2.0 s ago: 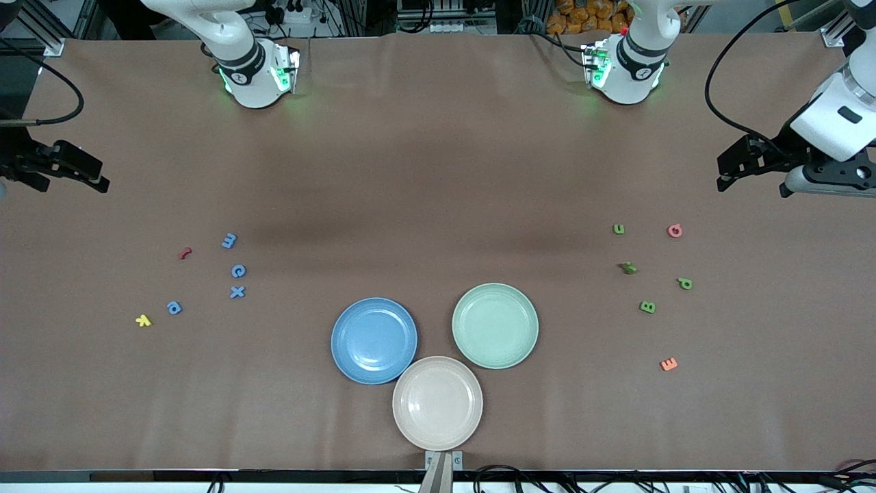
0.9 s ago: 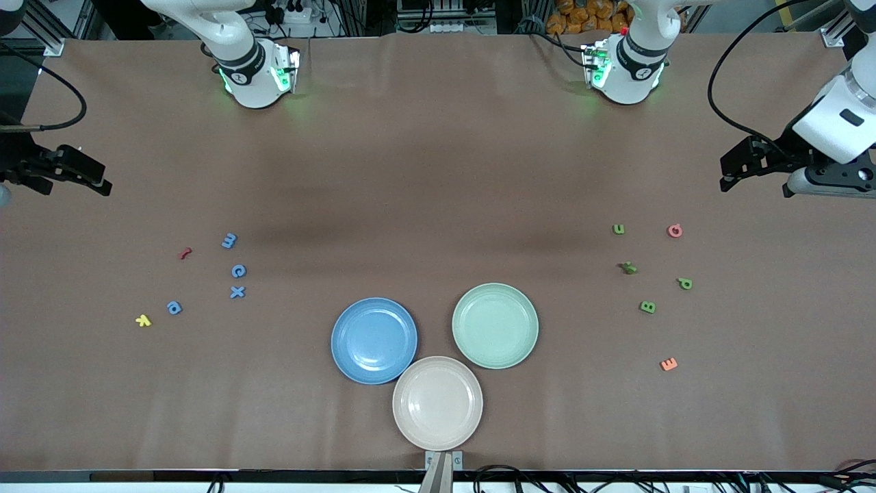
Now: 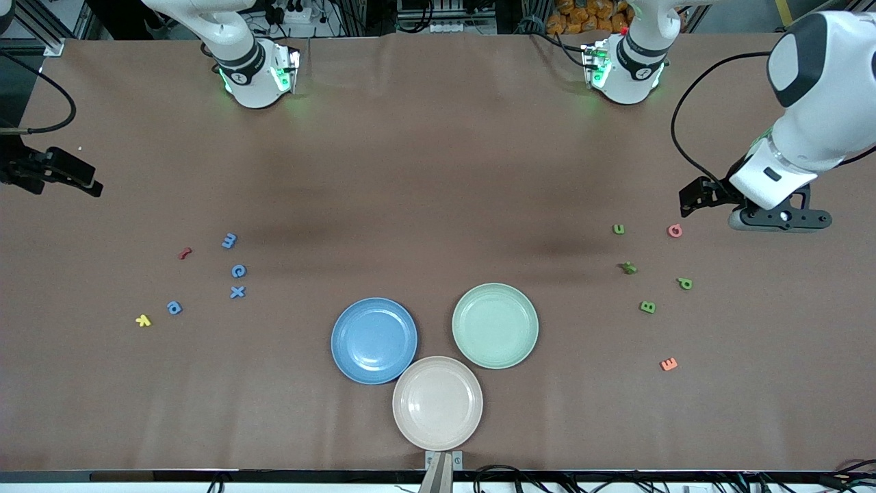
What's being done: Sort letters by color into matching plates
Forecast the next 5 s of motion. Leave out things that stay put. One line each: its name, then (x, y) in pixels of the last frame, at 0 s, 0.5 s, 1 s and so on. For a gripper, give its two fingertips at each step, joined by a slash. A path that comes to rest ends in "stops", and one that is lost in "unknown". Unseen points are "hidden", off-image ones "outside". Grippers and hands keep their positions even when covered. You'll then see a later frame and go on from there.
robot's left gripper: (685, 214)/(732, 216) (679, 222)/(722, 222) (687, 248)/(727, 244) (677, 263)/(714, 259) (668, 280)/(704, 276) (679, 290)/(715, 284) (672, 289)/(705, 282) (674, 289)/(704, 276) (682, 297)/(701, 271) (685, 307)/(696, 276) (680, 316)/(689, 284)
robot's right gripper: (46, 190)/(99, 192) (53, 199)/(103, 202) (66, 209)/(113, 214) (99, 227)/(140, 232) (135, 231)/(173, 236) (171, 230)/(206, 236) (189, 235)/(222, 243) (200, 234)/(232, 242) (211, 237)/(241, 244) stops

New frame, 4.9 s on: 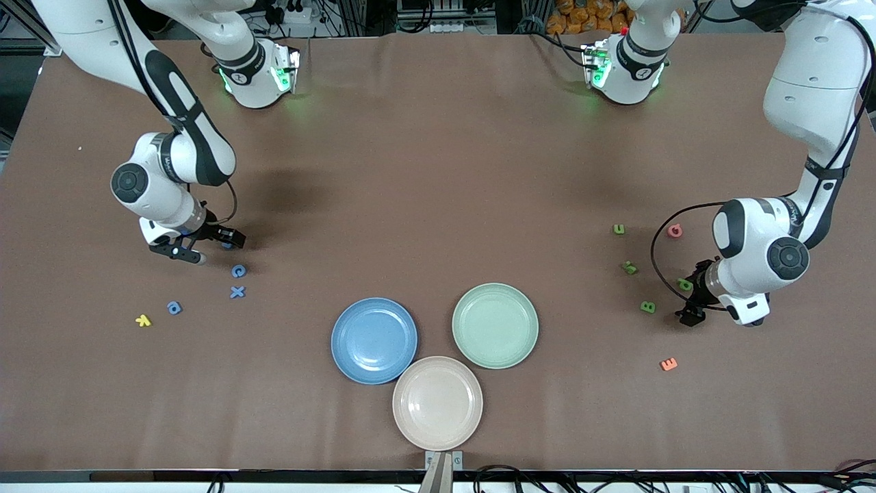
green letter P: (684, 283) (684, 286) (684, 286) (683, 292) (680, 296) hidden hidden hidden hidden hidden (505, 327)
robot's left gripper: (680, 315)/(688, 283) (680, 317)/(687, 284) (680, 314)/(687, 281) (679, 310)/(682, 289) (679, 305)/(680, 295) (661, 315)/(663, 305) (633, 321)/(636, 311) (570, 309)/(575, 300) (495, 308)/(501, 300) (493, 323)/(498, 314) (500, 339)/(518, 313)
robot's right gripper: (214, 237)/(241, 244) (217, 239)/(240, 245) (218, 240)/(238, 245) (220, 241)/(235, 245) (222, 242)/(232, 245) (222, 243)/(231, 246) (218, 250)/(228, 252) (222, 262)/(233, 262) (263, 271)/(275, 269) (311, 285)/(323, 282) (339, 308)/(350, 304)

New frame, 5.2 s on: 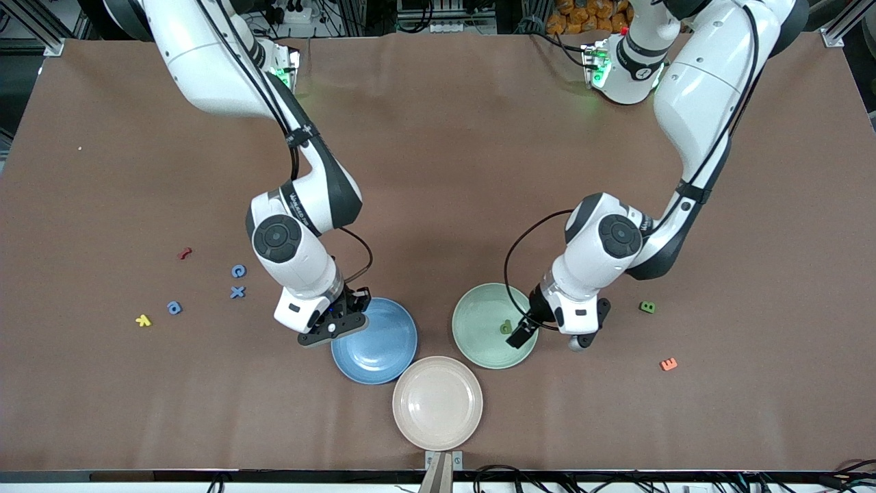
robot's left gripper: (510, 343)/(529, 315) (554, 335)/(572, 303) (577, 316)/(602, 290) (604, 315)/(639, 303) (615, 317)/(649, 303) (637, 314)/(663, 290) (637, 321)/(650, 290) (646, 321)/(656, 289) stops
robot's right gripper: (345, 321)/(357, 317) (353, 332)/(364, 328) (348, 337)/(371, 329) (319, 350)/(356, 335) (273, 365)/(311, 347) (198, 365)/(237, 343) (170, 338)/(208, 320) (163, 302)/(202, 288) (198, 279)/(235, 271) (214, 271)/(249, 263) (218, 273)/(253, 266)

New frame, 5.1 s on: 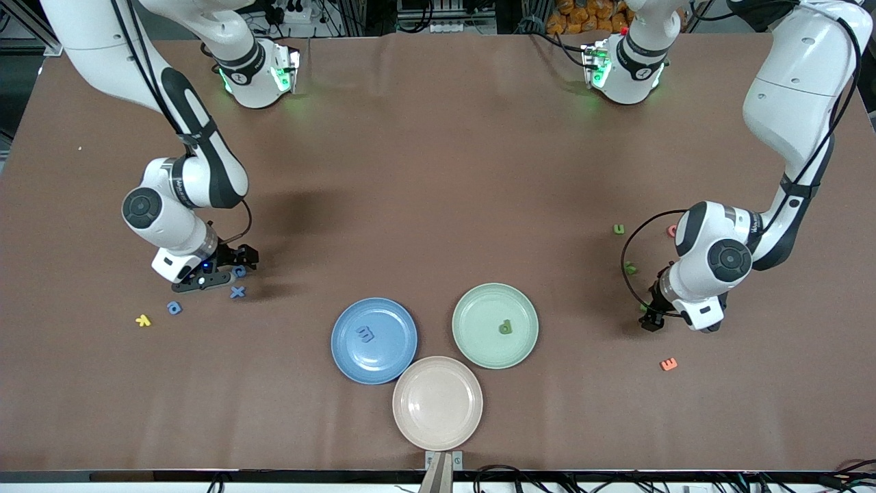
blue letter G: (238, 271) (238, 271) (238, 271) (238, 271) (238, 275) (237, 281) hidden hidden hidden (352, 311) hidden
green letter B: (647, 307) hidden hidden hidden hidden hidden (527, 334) stops
robot's left gripper: (644, 321)/(652, 292) (645, 314)/(648, 304) (634, 316)/(638, 307) (597, 325)/(602, 316) (550, 320)/(556, 312) (515, 321)/(521, 315) (513, 329)/(521, 320) (516, 335)/(535, 313) (548, 325)/(568, 299) (574, 307)/(596, 281) (587, 278)/(617, 261)
robot's right gripper: (219, 274)/(253, 266) (221, 274)/(254, 267) (227, 274)/(252, 269) (233, 273)/(248, 271) (233, 276)/(246, 274) (231, 280)/(244, 277) (251, 288)/(266, 285) (295, 294)/(310, 291) (326, 308)/(341, 305) (351, 316)/(365, 313) (351, 321)/(375, 316)

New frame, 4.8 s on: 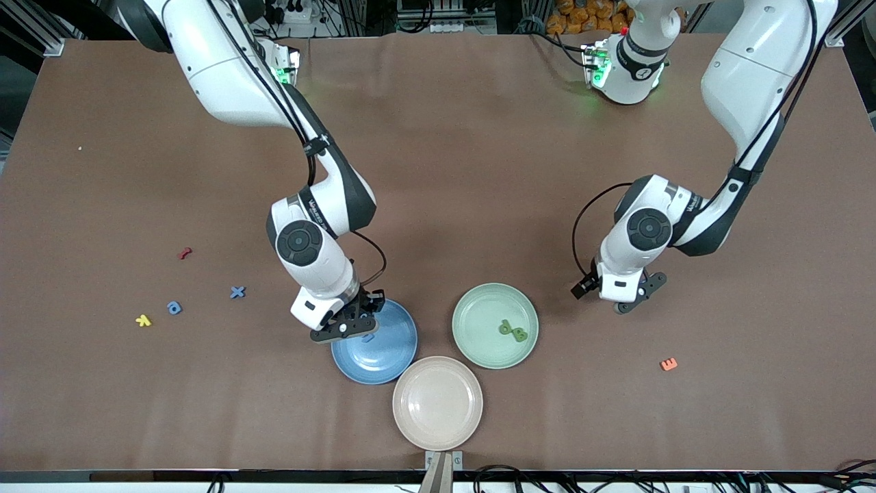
robot's left gripper: (581, 292)/(607, 270) (586, 260)/(618, 246) (598, 240)/(632, 232) (595, 233)/(628, 228) (597, 229)/(631, 226) (599, 229)/(633, 228) (607, 233)/(633, 232) (614, 235)/(626, 234) (605, 244)/(616, 242) (591, 264)/(603, 261) (565, 288)/(575, 283)
robot's right gripper: (357, 319)/(372, 316) (341, 323)/(379, 315) (305, 340)/(344, 329) (240, 358)/(279, 343) (194, 346)/(232, 337) (182, 331)/(220, 325) (166, 309)/(205, 305) (162, 283)/(201, 279) (190, 278)/(227, 278) (216, 285)/(251, 284) (222, 287)/(256, 287)

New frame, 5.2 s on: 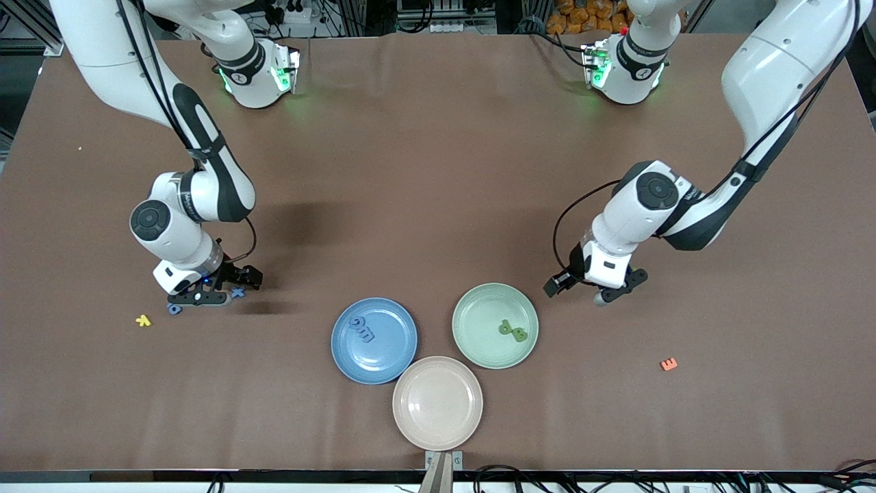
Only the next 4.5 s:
robot's left gripper: (553, 294)/(563, 288) (531, 309)/(540, 302) (504, 312)/(515, 302) (528, 321)/(550, 296) (580, 314)/(601, 284) (592, 297)/(615, 270) (610, 281)/(635, 257) (619, 279)/(643, 255) stops
robot's right gripper: (222, 287)/(256, 287) (222, 289)/(256, 289) (222, 295)/(255, 295) (223, 296)/(247, 296) (223, 297)/(242, 297) (227, 298)/(240, 297) (229, 302)/(242, 301) (252, 306)/(265, 306) (305, 304)/(319, 305) (347, 303)/(361, 304)

